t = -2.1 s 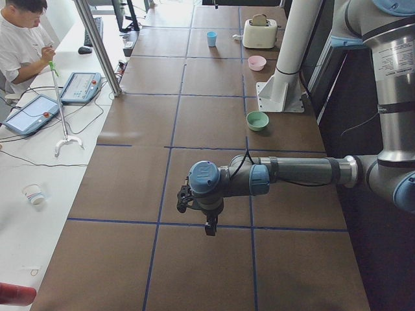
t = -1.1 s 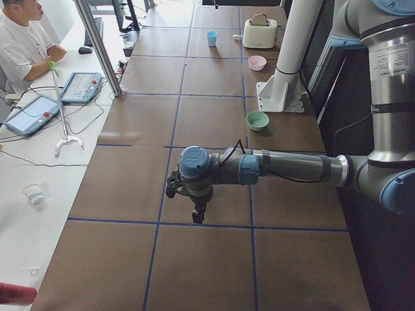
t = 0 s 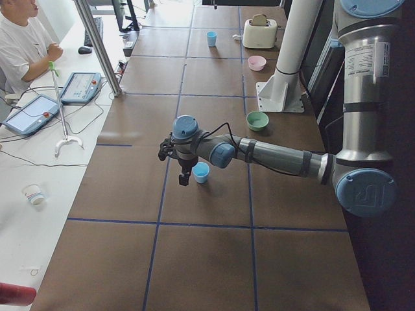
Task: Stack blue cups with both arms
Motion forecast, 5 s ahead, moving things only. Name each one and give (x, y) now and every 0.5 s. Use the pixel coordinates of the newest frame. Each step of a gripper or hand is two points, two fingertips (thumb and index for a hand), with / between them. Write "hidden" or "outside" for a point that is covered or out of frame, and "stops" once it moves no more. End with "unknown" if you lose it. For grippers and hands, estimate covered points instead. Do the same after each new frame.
blue cup: (201, 172) (201, 172) (201, 172) (201, 172) (199, 151) (197, 130) (200, 115) (204, 100) (206, 88) stops
hand on the left: (56, 45)/(62, 49) (44, 38)/(49, 38) (32, 31)/(37, 28) (19, 24)/(24, 18) stops
robot's left gripper: (187, 184)/(193, 166) (195, 184)/(199, 167) (202, 188)/(205, 172) (204, 185)/(205, 174) (202, 171)/(202, 171) (197, 135)/(197, 134) (204, 97)/(204, 97) (206, 91)/(206, 91) (207, 92)/(207, 89) (203, 91)/(205, 80) (195, 121)/(202, 109)

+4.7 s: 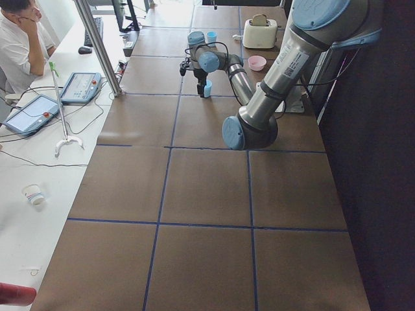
blue cup: (211, 39) (211, 39) (211, 39) (211, 39) (211, 39) (211, 39) (211, 39) (210, 39) (208, 39) (204, 47) (199, 64)
robot's left gripper: (202, 99)/(205, 88) (189, 141)/(197, 127) (190, 194)/(197, 174) (206, 226)/(211, 203) stops
robot's right gripper: (219, 11)/(216, 6) (219, 11)/(216, 6) (216, 11)/(214, 6) (214, 14)/(212, 9) (213, 30)/(212, 24) (214, 35)/(214, 29) (215, 38)/(215, 33) (214, 40)/(214, 38) (213, 39)/(213, 38) (206, 44)/(206, 44) (204, 66)/(204, 65)

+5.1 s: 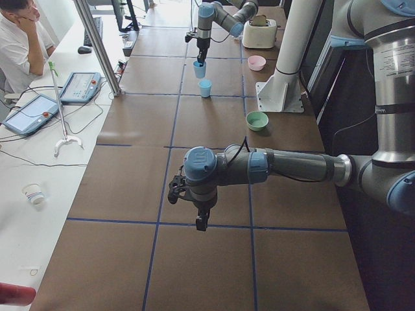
blue cup: (200, 69) (203, 78) (206, 86) stops
robot's right gripper: (205, 70)/(205, 70) (208, 76)/(208, 76) (209, 79)/(210, 77) (208, 80)/(212, 74) (201, 69)/(204, 61) (202, 38)/(200, 31) (215, 16)/(212, 12) (219, 15)/(216, 10) (219, 15)/(216, 10) (219, 14)/(216, 9) (220, 8)/(218, 3)

